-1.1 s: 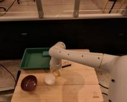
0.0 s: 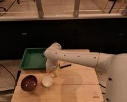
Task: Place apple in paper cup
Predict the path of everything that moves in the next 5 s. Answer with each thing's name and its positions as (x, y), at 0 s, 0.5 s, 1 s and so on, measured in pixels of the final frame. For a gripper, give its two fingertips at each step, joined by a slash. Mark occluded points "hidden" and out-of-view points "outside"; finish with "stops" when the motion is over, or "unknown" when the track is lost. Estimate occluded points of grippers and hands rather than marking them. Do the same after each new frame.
yellow-orange apple: (53, 74) (52, 74) (50, 74) (49, 76) (48, 77) (47, 79) (48, 81) stops
robot's right gripper: (51, 75)/(50, 75) (50, 75)/(49, 74) (48, 75)/(47, 75) (46, 77)/(45, 77) (49, 80)/(40, 78) (52, 81)/(36, 78) stops

